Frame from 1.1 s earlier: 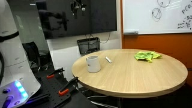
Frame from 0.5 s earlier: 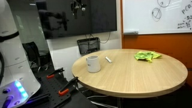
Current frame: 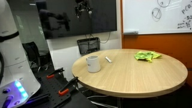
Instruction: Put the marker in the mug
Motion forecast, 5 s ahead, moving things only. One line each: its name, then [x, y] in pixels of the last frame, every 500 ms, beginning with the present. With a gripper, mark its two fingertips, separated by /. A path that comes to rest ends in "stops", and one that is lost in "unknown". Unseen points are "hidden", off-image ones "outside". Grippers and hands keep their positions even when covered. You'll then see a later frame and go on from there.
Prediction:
white marker: [108, 60] [108, 60] [108, 60] [108, 60] [108, 60] [108, 60] [108, 60] [108, 60] [108, 60] [106, 58] [103, 56]
gripper: [90, 18]/[82, 21] [103, 29]/[93, 32] [108, 38]/[99, 40] [108, 39]/[99, 40] [108, 44]/[99, 46] [109, 50]/[101, 50] [111, 54]/[103, 54] [110, 57]/[103, 57] [108, 58]/[106, 59] [109, 58]/[107, 58] [106, 55]/[105, 56]

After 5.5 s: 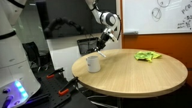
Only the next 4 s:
white marker: [101, 53] [96, 50] [95, 49] [93, 43] [92, 43] [91, 45] [92, 47] [94, 52] [95, 57]
gripper: [98, 52]/[97, 51] [93, 48]/[92, 47] [92, 46]/[91, 46] [90, 39]/[90, 39] [87, 37]/[88, 37] [89, 37]/[90, 38] [90, 42]/[91, 42] [92, 49]/[94, 49] [93, 50]/[95, 50]

